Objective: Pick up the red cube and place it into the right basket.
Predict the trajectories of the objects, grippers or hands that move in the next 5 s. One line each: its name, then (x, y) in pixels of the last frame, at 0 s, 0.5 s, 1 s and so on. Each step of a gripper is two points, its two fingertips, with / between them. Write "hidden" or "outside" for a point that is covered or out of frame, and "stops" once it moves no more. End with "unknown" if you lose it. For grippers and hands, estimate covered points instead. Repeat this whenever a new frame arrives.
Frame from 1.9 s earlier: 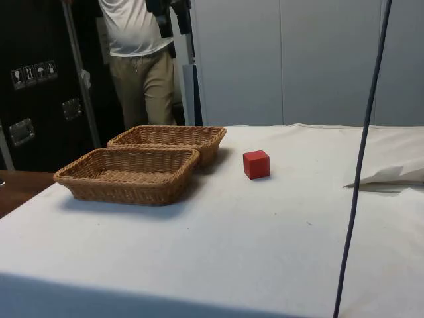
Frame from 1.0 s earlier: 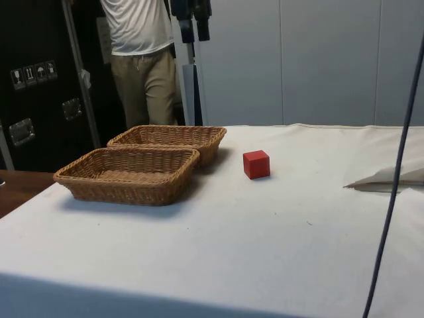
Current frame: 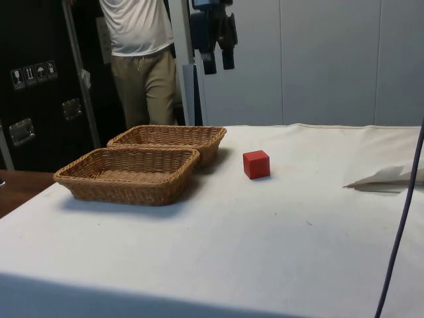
black two-finger gripper: (210, 73)/(229, 68) (217, 86)/(238, 79) (220, 99)/(244, 91) (220, 110)/(246, 101) (223, 120)/(251, 110) (230, 131)/(258, 120) (237, 143)/(266, 131) (240, 150)/(270, 137) (239, 158)/(270, 145) (239, 164)/(272, 151) (243, 164)/(276, 152)

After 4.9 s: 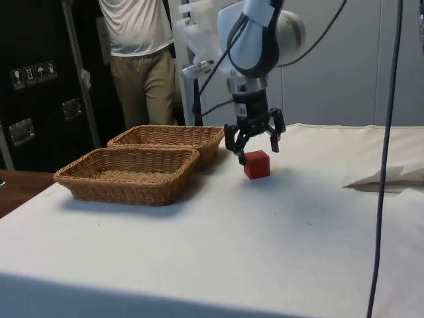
red cube: (256, 164) (256, 164) (259, 164) (261, 160) (257, 149) (252, 131) (244, 112) (233, 96) (220, 93) (204, 97) (193, 104)
black two-finger gripper: (243, 164)/(276, 151) (243, 166)/(276, 154) (246, 168)/(275, 156) (251, 167)/(271, 155) (246, 156)/(267, 144) (241, 139)/(263, 127) (234, 120)/(255, 109) (223, 103)/(243, 93) (208, 100)/(229, 89) (193, 105)/(213, 93) (181, 112)/(201, 99)

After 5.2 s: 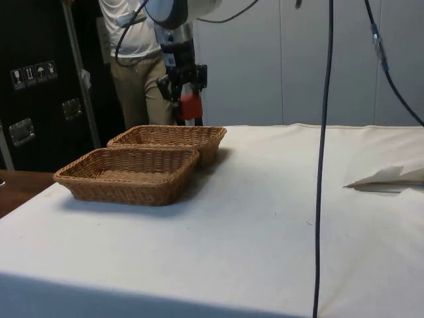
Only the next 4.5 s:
red cube: (189, 107) (180, 109) (177, 121) (175, 134) (173, 143) stops
black two-finger gripper: (178, 115)/(197, 102) (170, 117)/(188, 104) (167, 129)/(186, 116) (165, 141)/(184, 127) (162, 148)/(182, 135) (156, 150)/(185, 138) (152, 133)/(182, 123) (144, 120)/(173, 110) (137, 111)/(166, 101) (132, 107)/(162, 96)

